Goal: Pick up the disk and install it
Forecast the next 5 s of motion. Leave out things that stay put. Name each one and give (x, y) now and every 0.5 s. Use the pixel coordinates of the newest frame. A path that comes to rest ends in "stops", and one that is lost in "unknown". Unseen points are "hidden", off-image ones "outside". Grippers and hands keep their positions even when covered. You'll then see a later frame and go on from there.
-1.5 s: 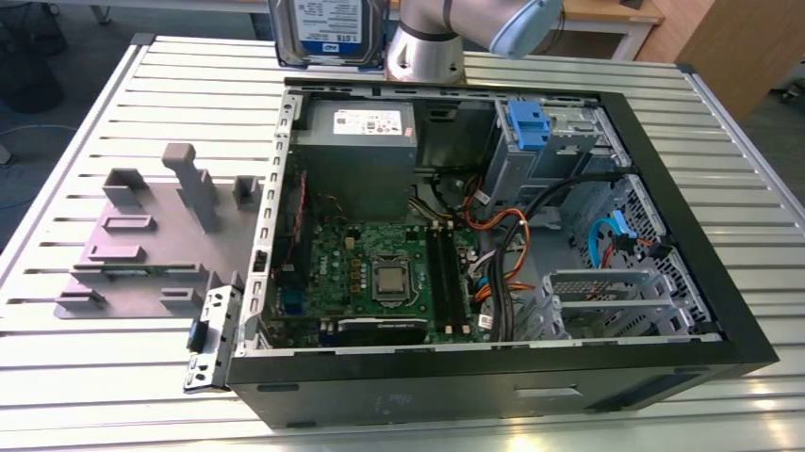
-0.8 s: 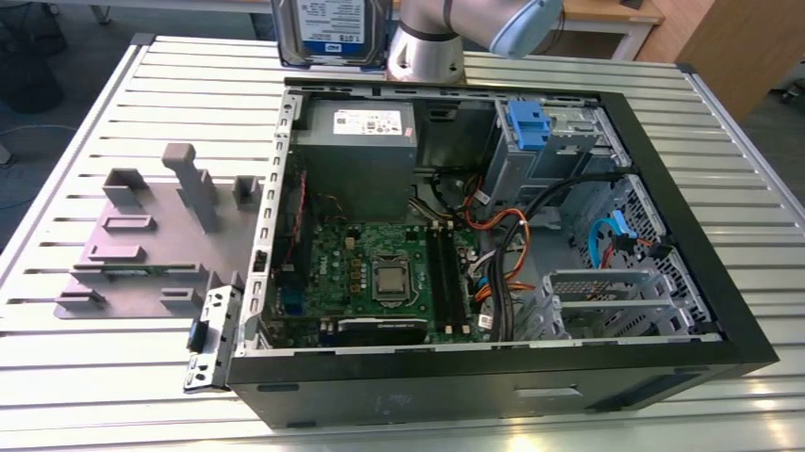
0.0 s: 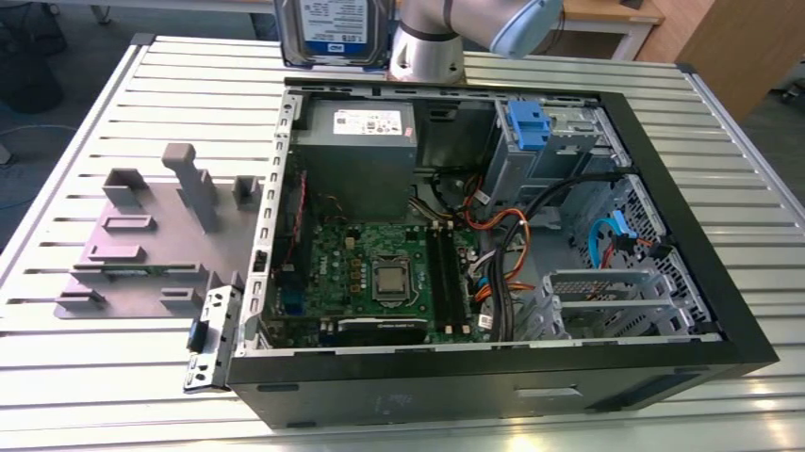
hard disk in blue caddy: (335, 29) (336, 29) (338, 29) (340, 29) (342, 29) (344, 29) (346, 30) (348, 30) stops

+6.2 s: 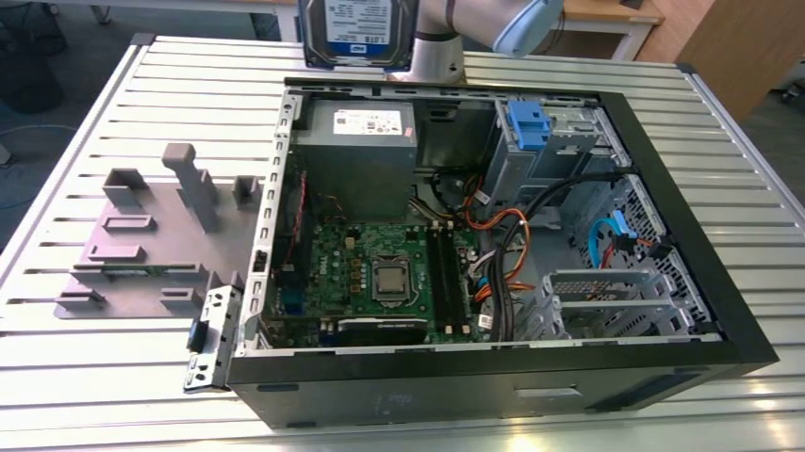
hard disk in blue caddy: (358, 30) (360, 30) (361, 30) (363, 30) (365, 30) (366, 30) (368, 30) (370, 30) stops

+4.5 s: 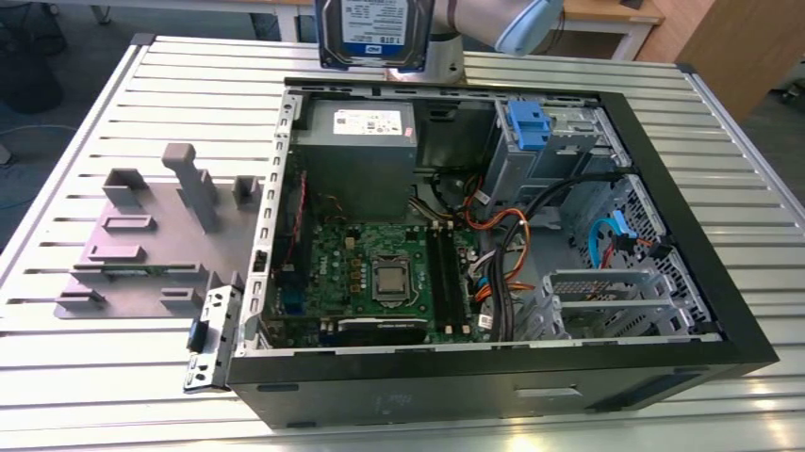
hard disk in blue caddy: (374, 30) (375, 30) (377, 30) (379, 30) (381, 30) (383, 30) (385, 30) (387, 30) stops

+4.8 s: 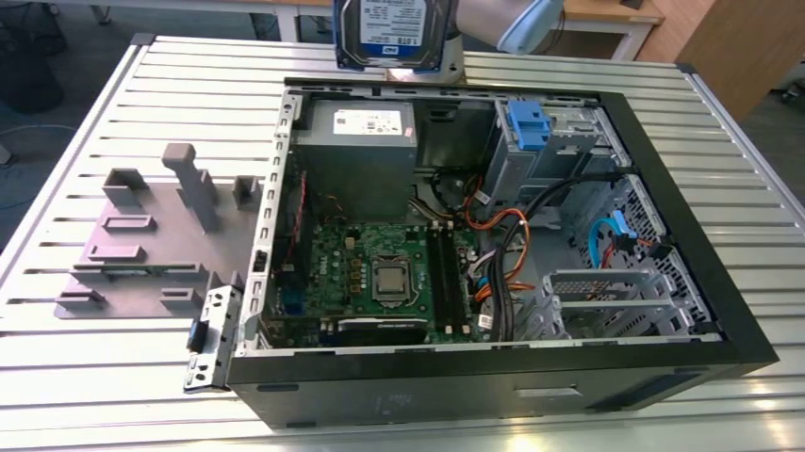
hard disk in blue caddy: (391, 30) (394, 30) (396, 30) (397, 30) (399, 30) (401, 30) (403, 30) stops

